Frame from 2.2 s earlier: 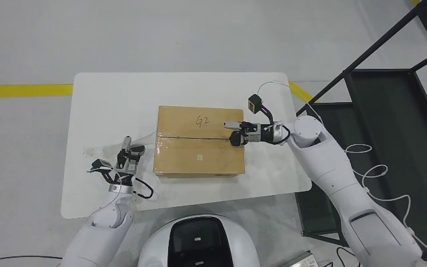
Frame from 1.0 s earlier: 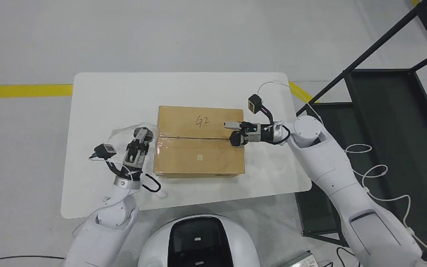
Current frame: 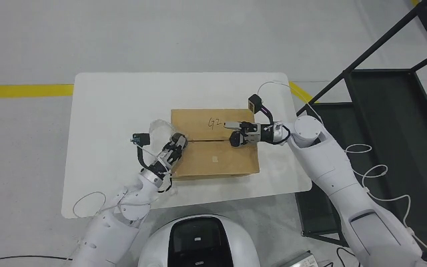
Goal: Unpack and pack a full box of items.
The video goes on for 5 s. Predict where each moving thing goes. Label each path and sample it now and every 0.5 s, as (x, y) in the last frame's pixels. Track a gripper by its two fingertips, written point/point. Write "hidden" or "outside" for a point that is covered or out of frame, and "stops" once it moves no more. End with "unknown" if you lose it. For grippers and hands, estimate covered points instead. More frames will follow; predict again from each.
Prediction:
clear tape strip: (161, 127) (166, 128) (171, 129) (176, 129) (178, 131) (184, 131) (210, 135) stops
robot's left gripper: (185, 137)/(186, 137) (182, 138)/(201, 141) (180, 133)/(203, 139) (170, 126)/(191, 130) (168, 127)/(186, 128) (187, 131)/(208, 135) (202, 136)/(224, 141) (201, 129)/(221, 137) (161, 129)/(178, 138) (178, 136)/(203, 159) (201, 139)/(233, 165)
robot's right gripper: (225, 123)/(229, 139) (225, 123)/(229, 139) (227, 122)/(230, 138) (248, 114)/(242, 132) (269, 121)/(257, 138) (275, 125)/(261, 142) (287, 127)/(271, 144) (278, 130)/(263, 146) (267, 128)/(256, 144) (282, 124)/(270, 140) (294, 129)/(278, 145)

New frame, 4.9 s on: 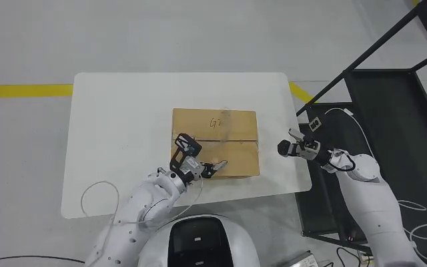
clear tape strip: (210, 137) (210, 137) (210, 137) (210, 137) (210, 137) (210, 137) (210, 137) (211, 137) (213, 138) (213, 139) (220, 140)
robot's left gripper: (197, 140)/(228, 164) (208, 136)/(239, 163) (203, 131)/(236, 159) (199, 125)/(229, 156) (207, 128)/(236, 157) (219, 133)/(234, 147) (223, 133)/(233, 142) (228, 137)/(228, 138) (227, 129)/(227, 129) (232, 131)/(232, 132) (236, 135)/(237, 136)

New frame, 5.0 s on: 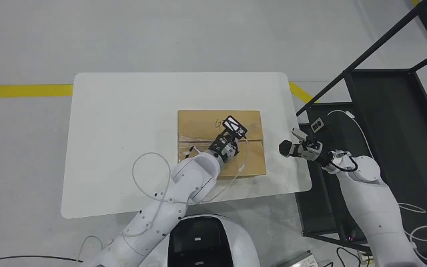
robot's left gripper: (236, 135)/(237, 136) (233, 131)/(253, 150) (225, 130)/(254, 158) (218, 136)/(249, 163) (224, 134)/(254, 161) (196, 133)/(227, 162) (165, 142)/(187, 176) (136, 130)/(157, 160) (117, 132)/(138, 162) (108, 134)/(129, 164) (105, 136)/(132, 160)
robot's right gripper: (295, 129)/(278, 145) (295, 129)/(278, 145) (295, 129)/(278, 145) (295, 129)/(278, 145) (295, 129)/(278, 145) (295, 129)/(278, 145) (295, 129)/(278, 145) (275, 130)/(263, 148) (236, 129)/(231, 148) (231, 130)/(227, 148) (197, 131)/(200, 148)

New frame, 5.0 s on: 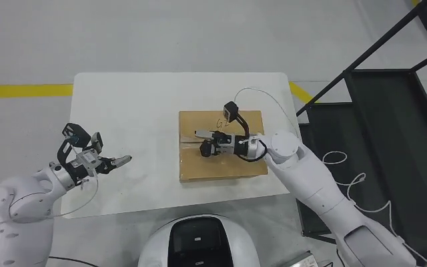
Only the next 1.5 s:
robot's right gripper: (197, 131)/(200, 148) (188, 129)/(197, 144) (209, 128)/(218, 143) (238, 123)/(244, 141)

